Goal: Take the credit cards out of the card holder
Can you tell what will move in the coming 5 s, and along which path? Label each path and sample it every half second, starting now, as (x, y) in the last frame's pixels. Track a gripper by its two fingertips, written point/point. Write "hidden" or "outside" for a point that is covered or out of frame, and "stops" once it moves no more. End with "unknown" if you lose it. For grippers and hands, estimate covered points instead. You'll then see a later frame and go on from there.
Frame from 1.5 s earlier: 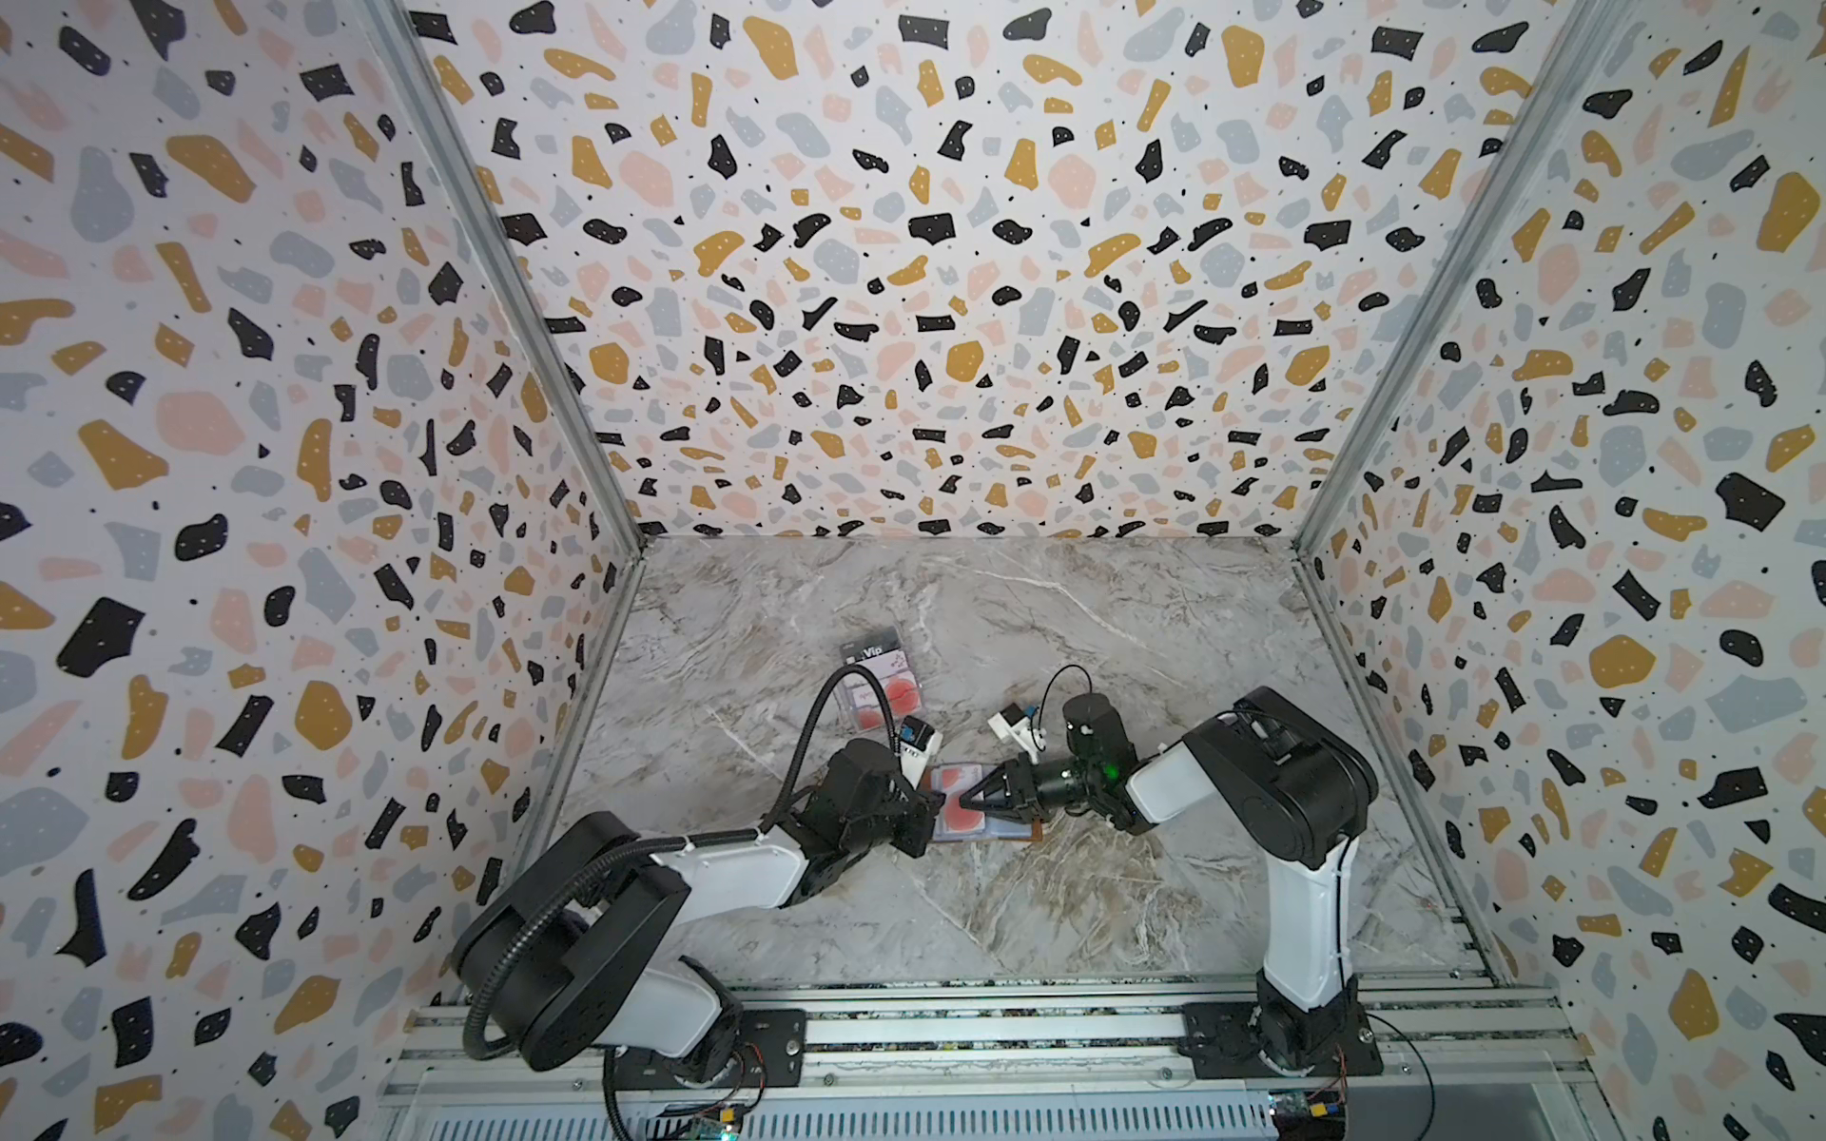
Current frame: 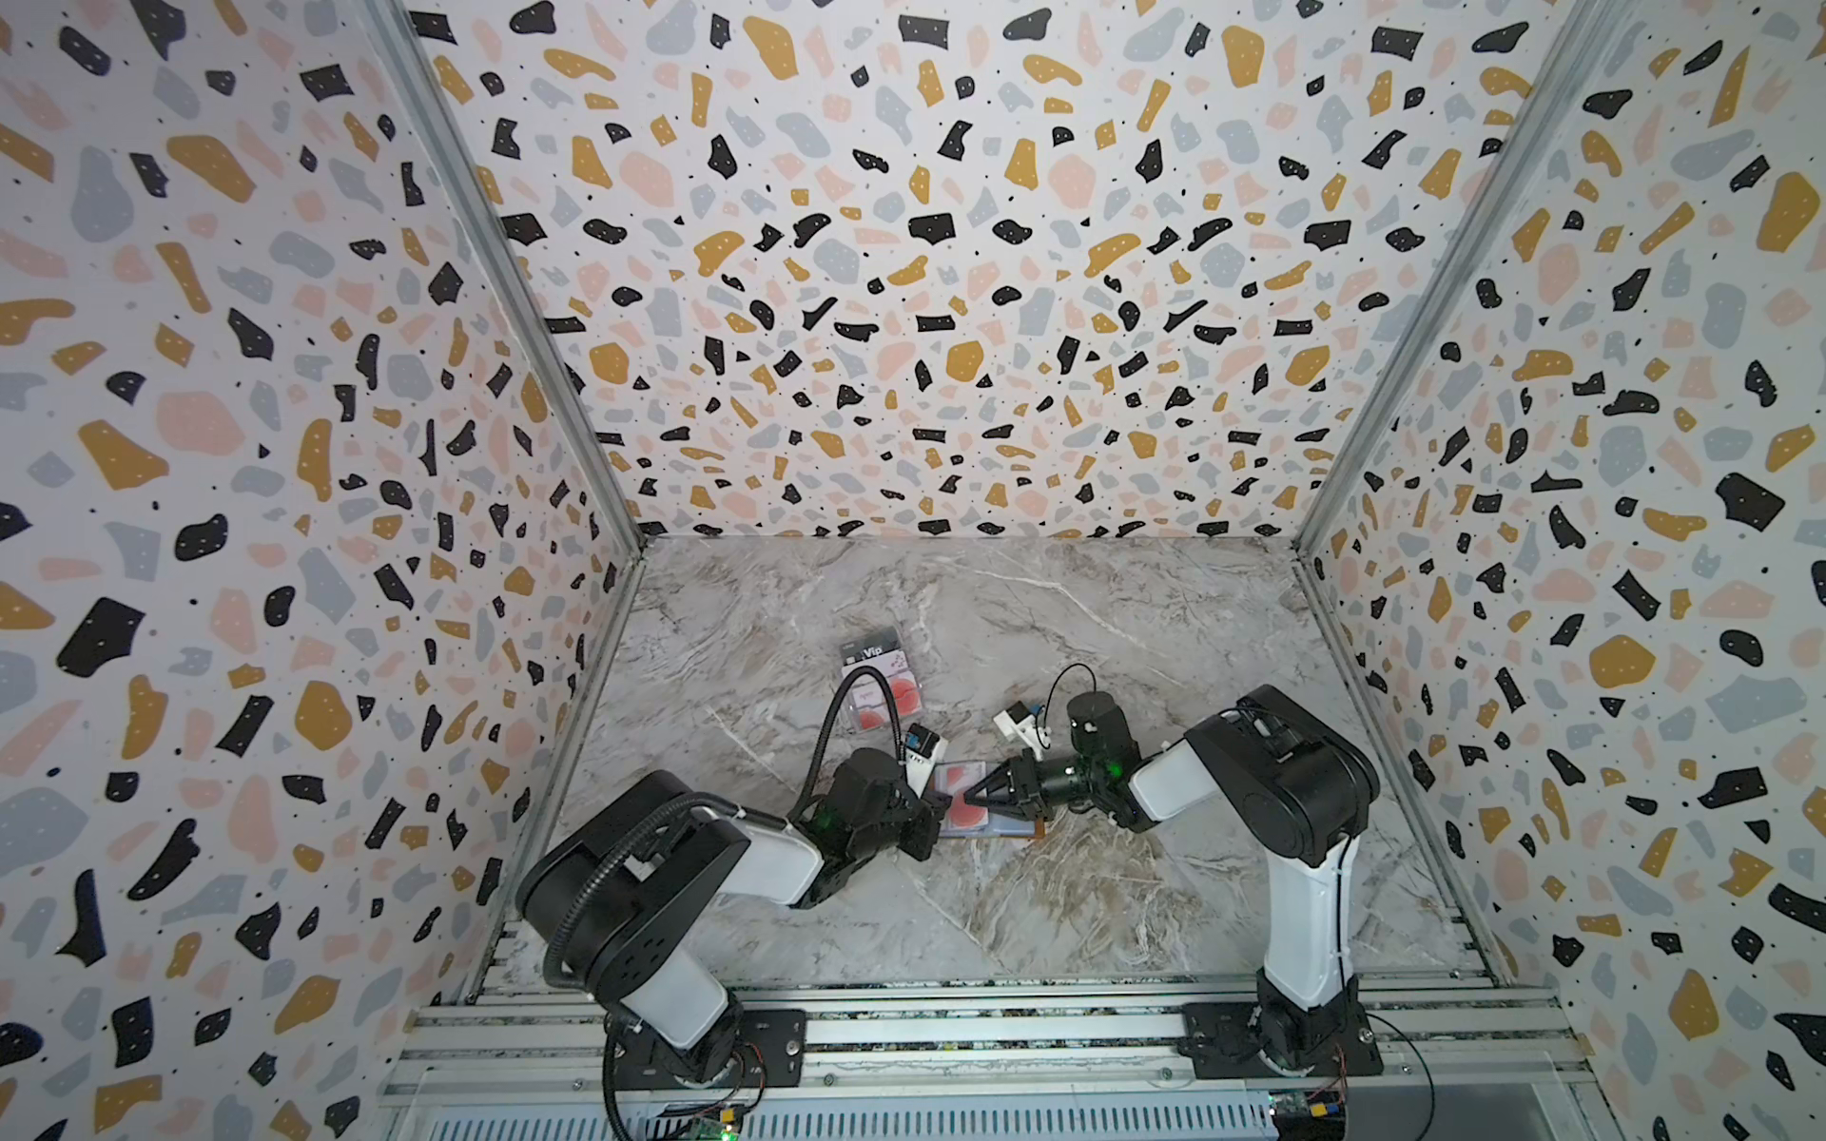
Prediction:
white card with red circle: (964, 799) (970, 787) (987, 784) (1003, 777) (1014, 774) (1004, 794) (995, 811) (992, 801) (1001, 727) (987, 693) (979, 696)
robot's left gripper: (947, 802)/(947, 802) (949, 800)/(949, 800) (949, 800)/(949, 800) (949, 800)/(949, 800) (941, 802)/(948, 806) (970, 747)/(987, 769) (971, 766)/(981, 790) (976, 797)/(976, 798) (976, 722)/(976, 722) (961, 692)/(961, 692) (954, 696)/(955, 697)
robot's right gripper: (966, 797)/(969, 801) (974, 788)/(977, 792) (987, 791)/(988, 792) (1003, 786)/(1004, 786) (1026, 773)/(1026, 773) (1024, 772)/(1024, 772) (999, 805)/(999, 804) (995, 812)/(997, 801) (1028, 785)/(1031, 756) (1007, 732)/(1006, 715) (1005, 705)/(1005, 699)

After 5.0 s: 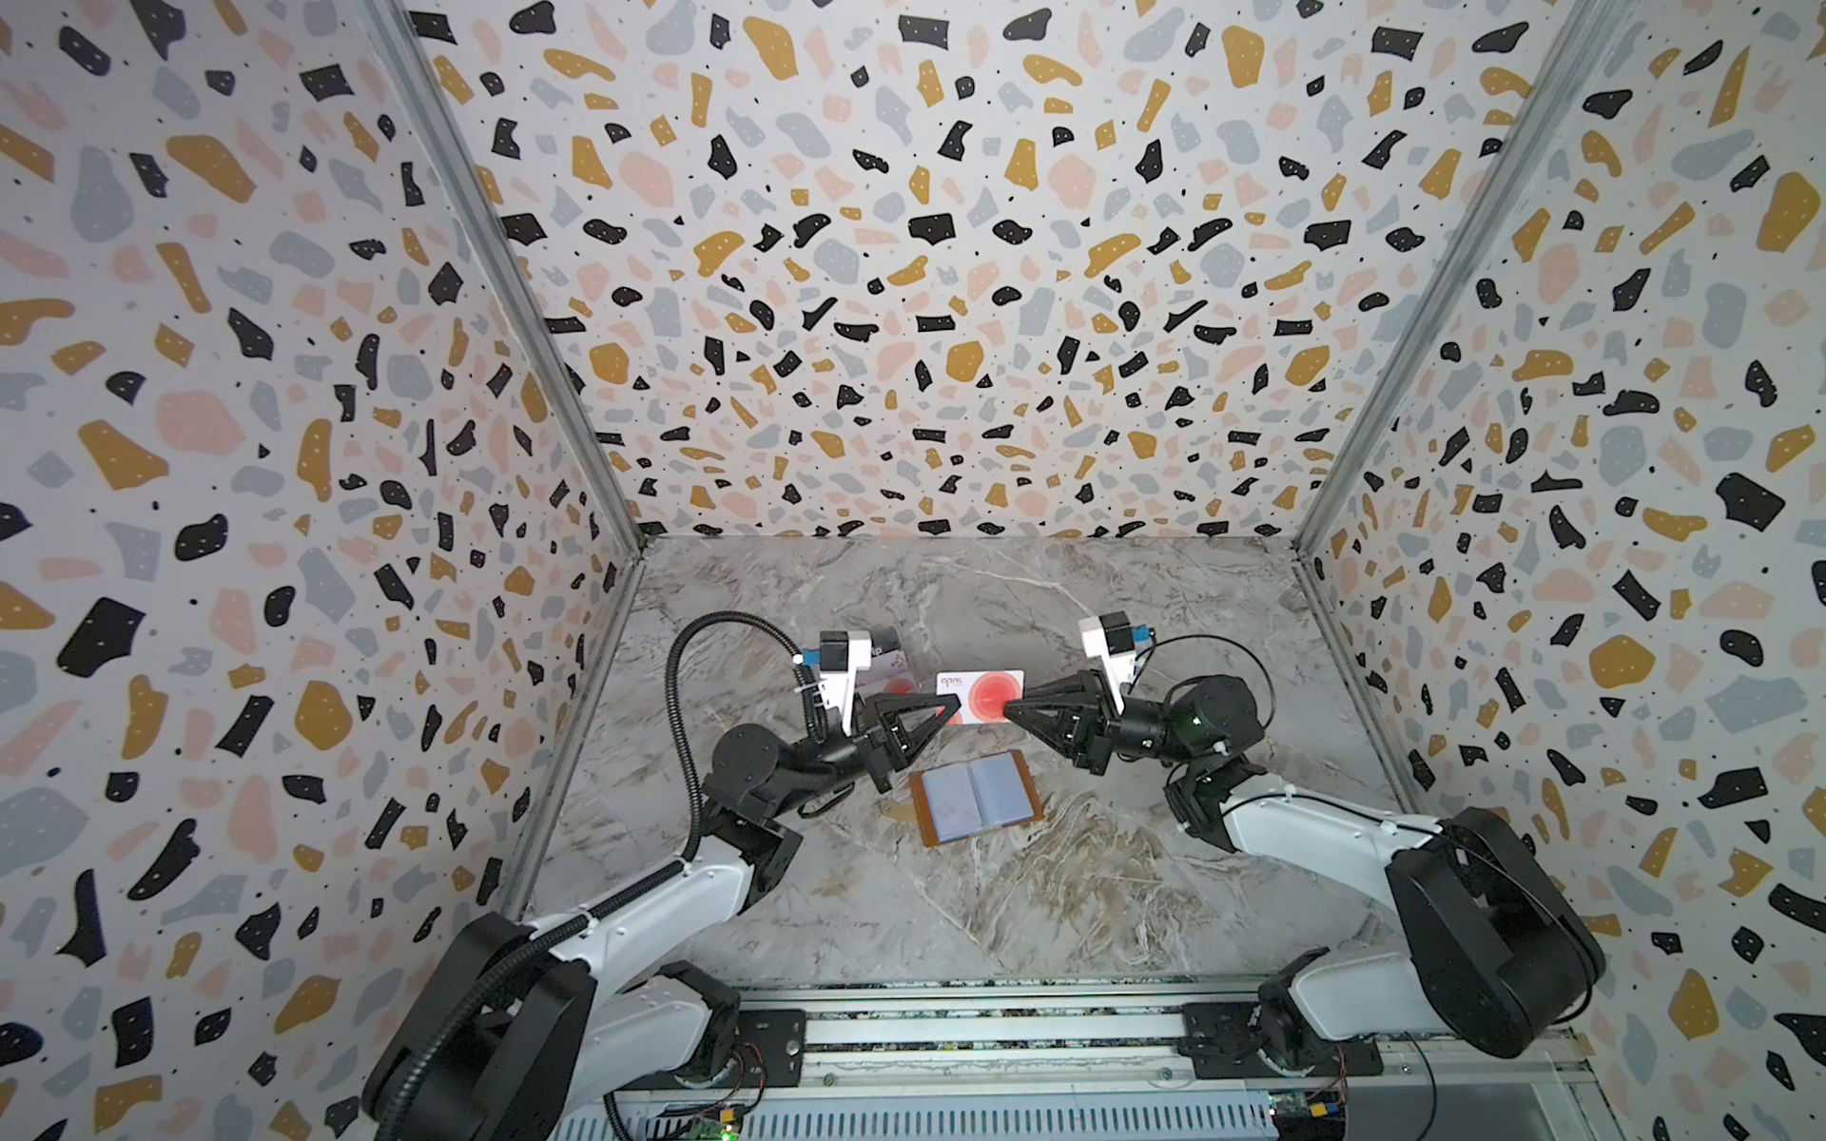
white card with red circle: (979, 696) (993, 705) (983, 744) (972, 777) (958, 778) (944, 746) (897, 685) stops
robot's left gripper: (954, 696)/(955, 697) (958, 670)/(974, 689) (949, 732)/(958, 761) (949, 770)/(951, 794) (951, 782)/(951, 785) (935, 742)/(936, 743) (900, 680)/(900, 680) (887, 680)/(887, 680) stops
robot's right gripper: (1005, 705)/(1005, 699) (1015, 713)/(1015, 713) (1023, 754)/(1023, 753) (996, 785)/(996, 785) (984, 785)/(984, 785) (1007, 780)/(1013, 751) (1034, 757)/(1048, 730) stops

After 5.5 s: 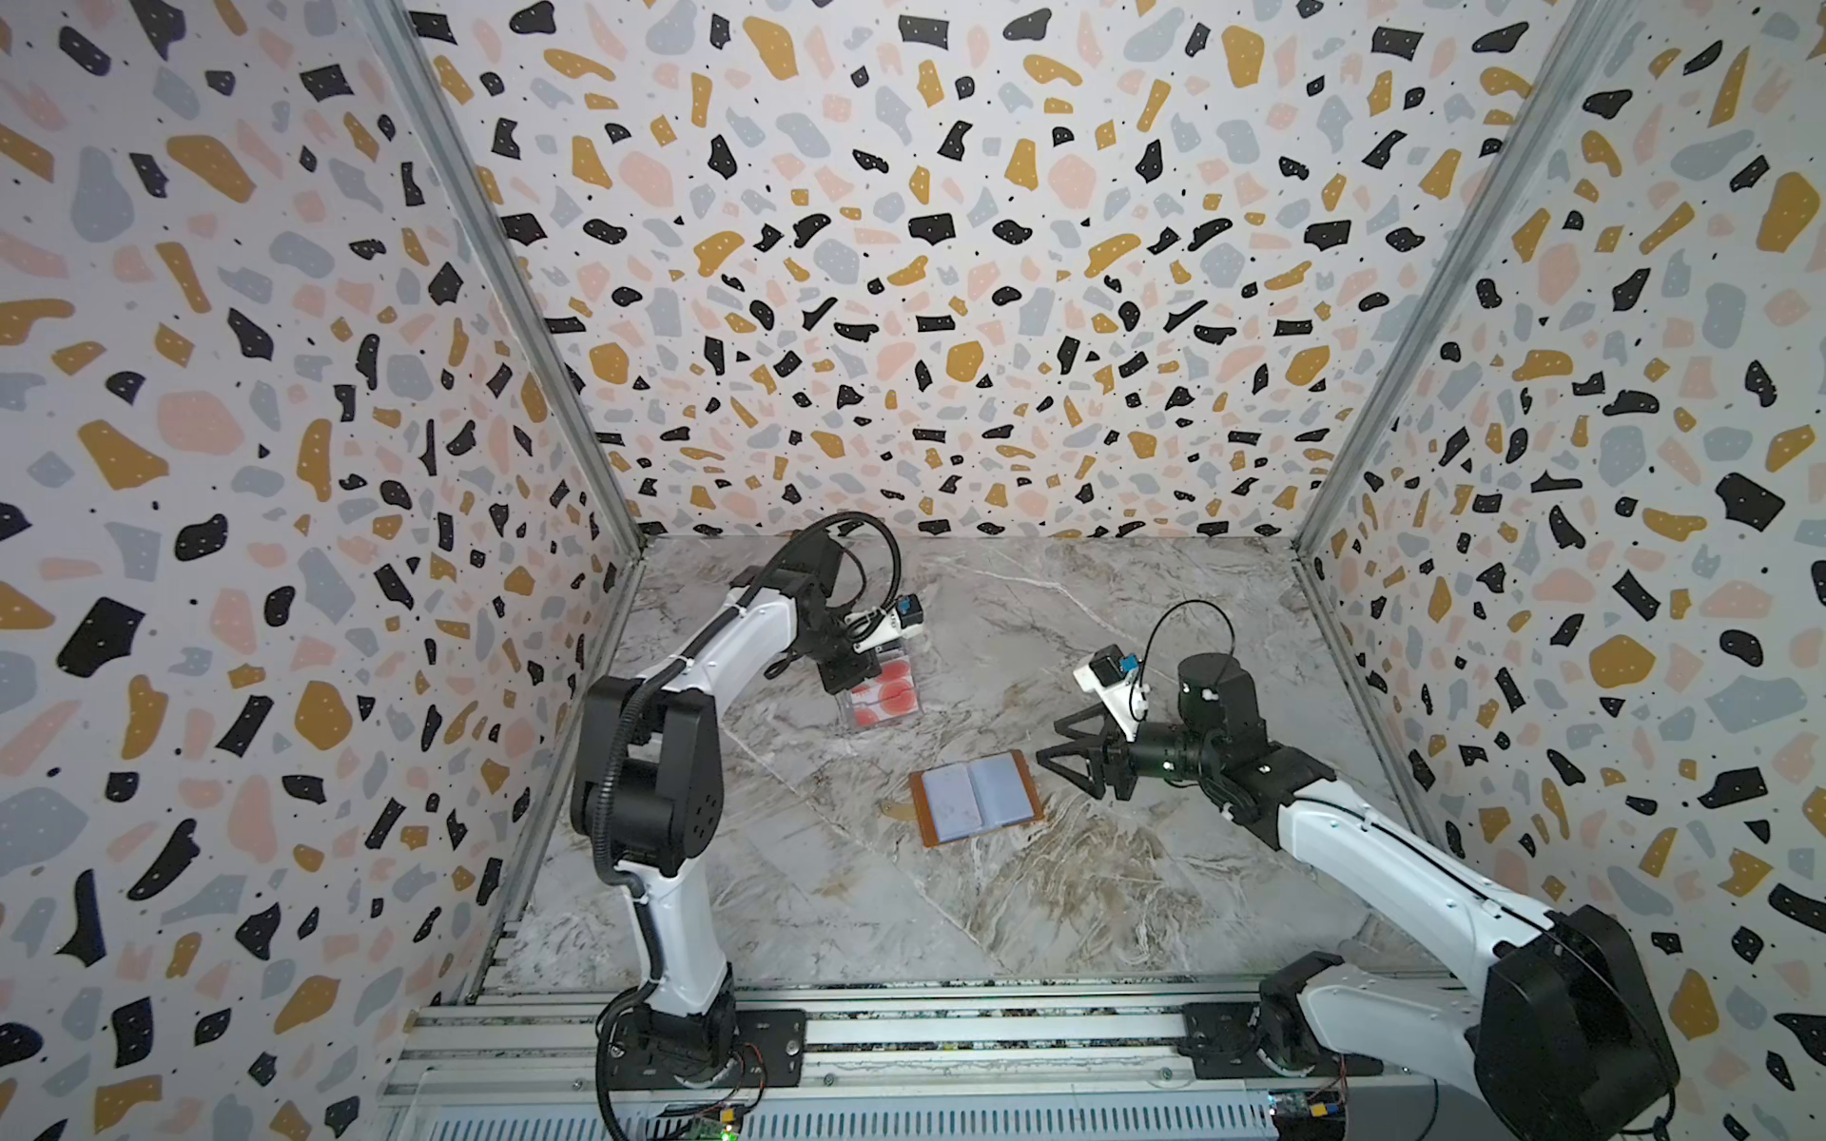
robot's left gripper: (876, 672)/(876, 673) (878, 679)/(878, 679) (881, 684)/(881, 684) (880, 680)/(882, 685) (881, 655)/(885, 662) (897, 676)/(919, 700) (903, 786)/(922, 796) (907, 808)/(915, 811) stops
robot's right gripper: (1039, 755)/(1056, 729) (1039, 756)/(1056, 729) (1040, 755)/(1057, 728) (1043, 751)/(1060, 726) (1045, 744)/(1066, 720) (1022, 754)/(1052, 730) (986, 764)/(1016, 738) (935, 804)/(963, 774) (933, 817)/(962, 787) (934, 826)/(961, 795) (944, 828)/(970, 793)

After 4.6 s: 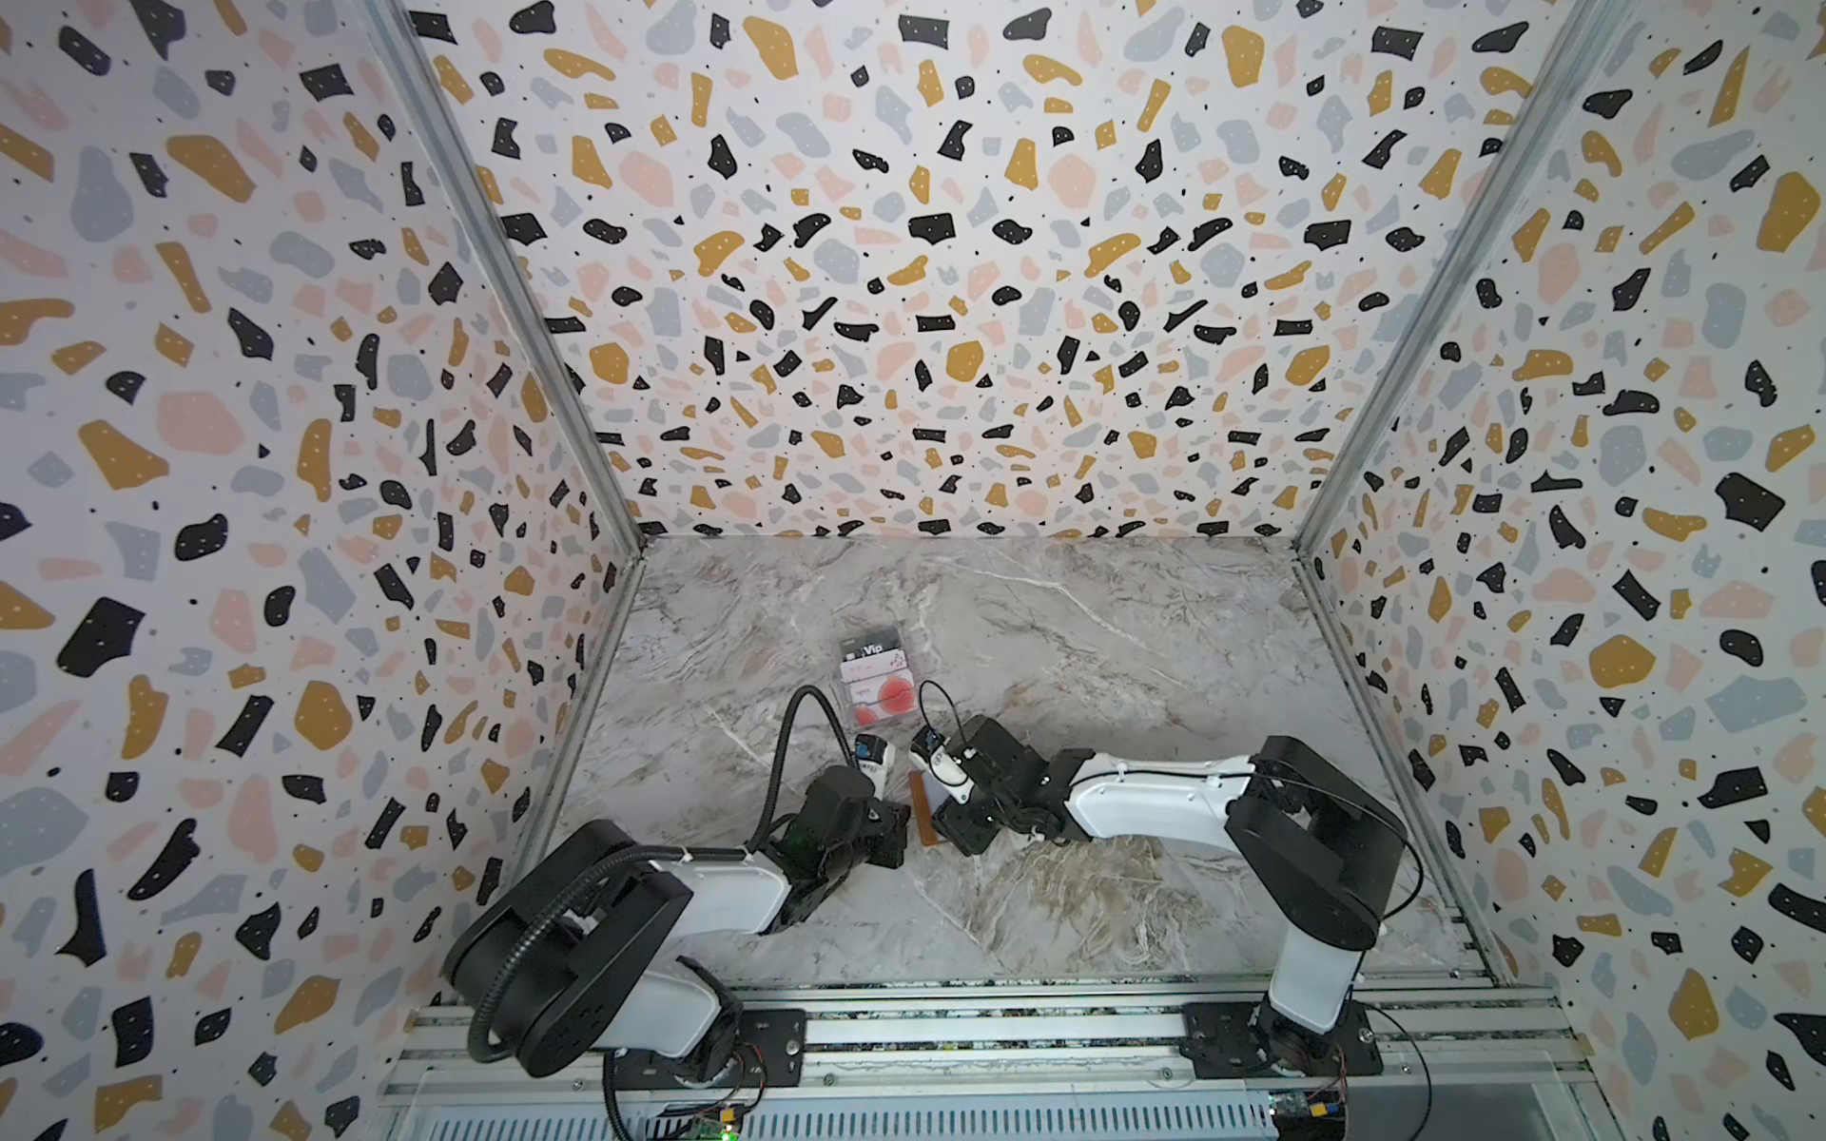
robot's right gripper: (935, 827)/(962, 795) (945, 828)/(970, 794) (958, 813)/(978, 789) (968, 803)/(980, 790) (993, 779)/(998, 774) (964, 800)/(991, 771) (955, 820)/(981, 784) (958, 817)/(982, 783) (965, 798)/(983, 776) (975, 777)/(994, 757) (1003, 752)/(1025, 738)

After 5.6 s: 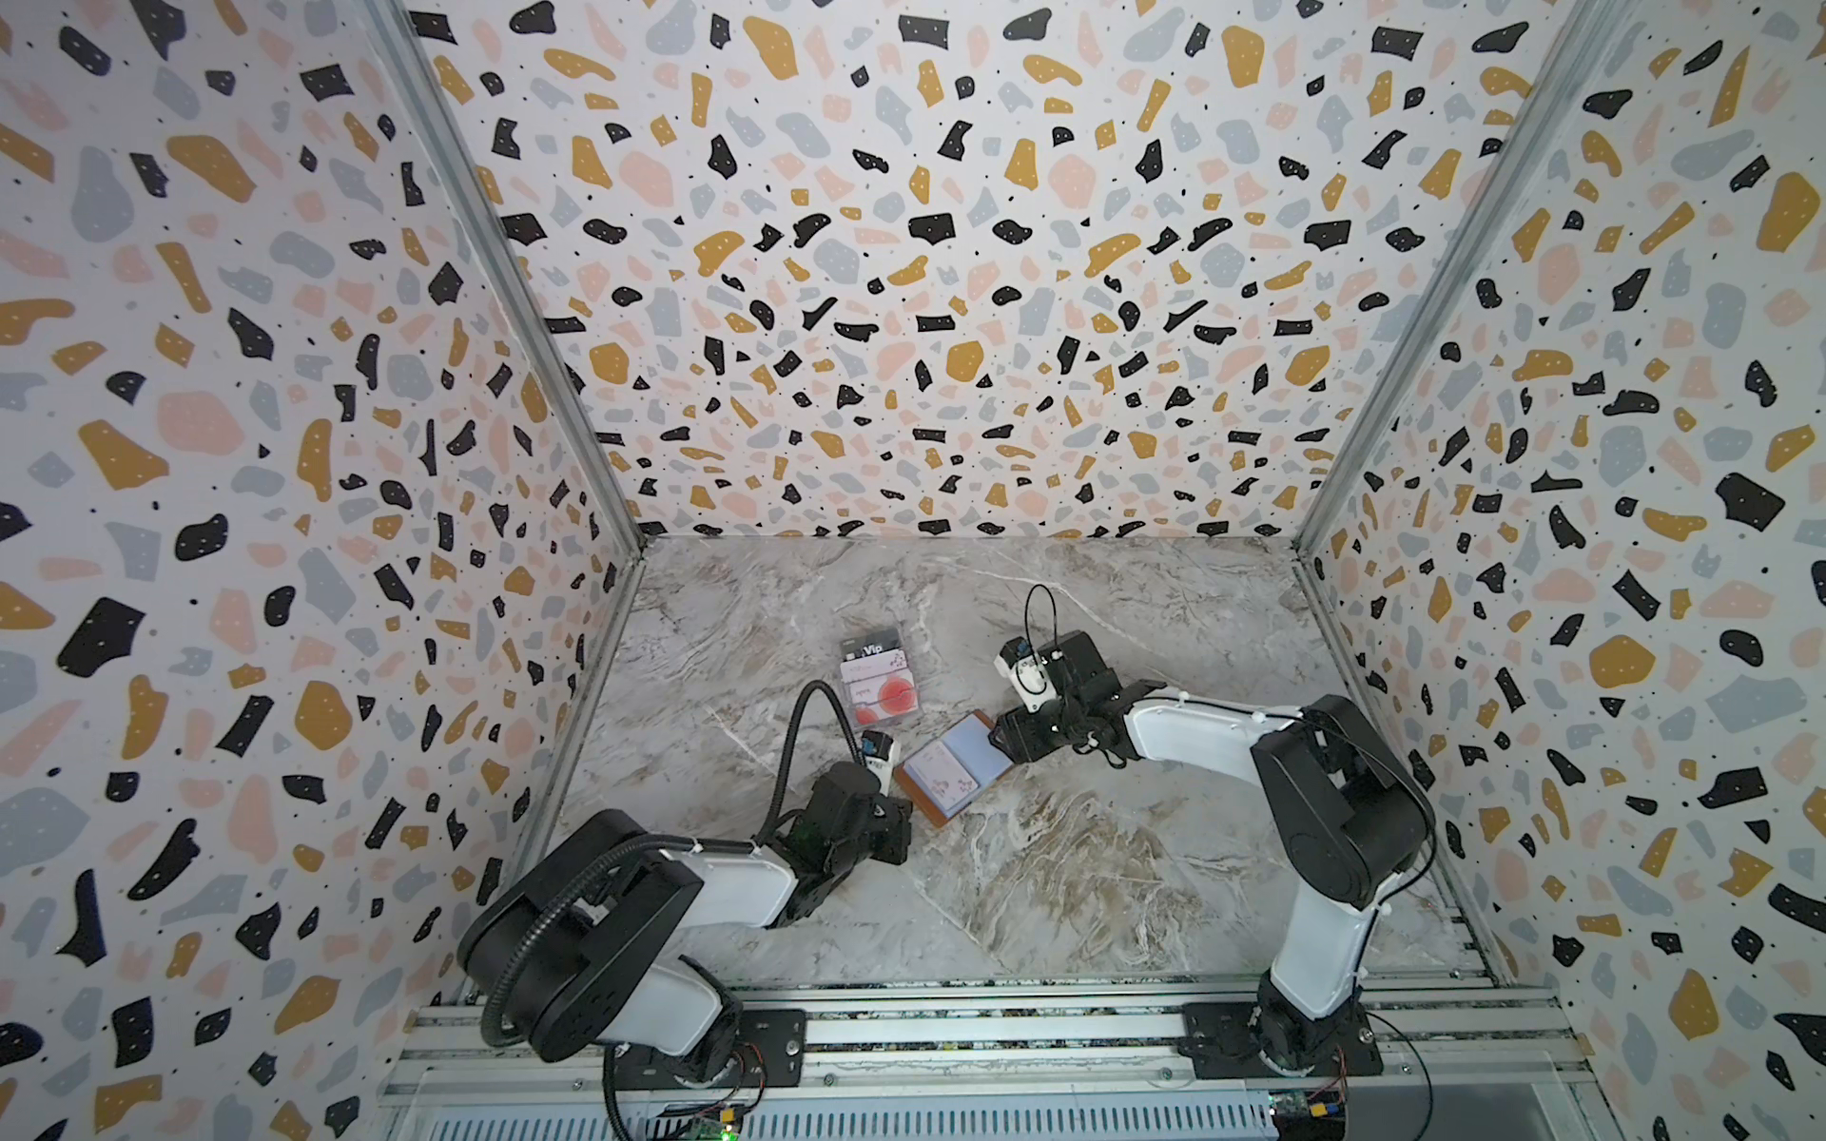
brown card holder: (953, 767) (953, 767) (973, 787) stops
robot's left gripper: (903, 805)/(907, 806) (901, 802)/(905, 802) (908, 794)/(911, 795) (915, 788)/(924, 791) (939, 777)/(947, 781) (933, 796)/(937, 798) stops
robot's right gripper: (990, 740)/(1020, 725) (982, 749)/(1004, 739) (1007, 794)/(1027, 786) (1012, 777)/(1040, 765) (971, 781)/(994, 776) (958, 788)/(978, 788) stops

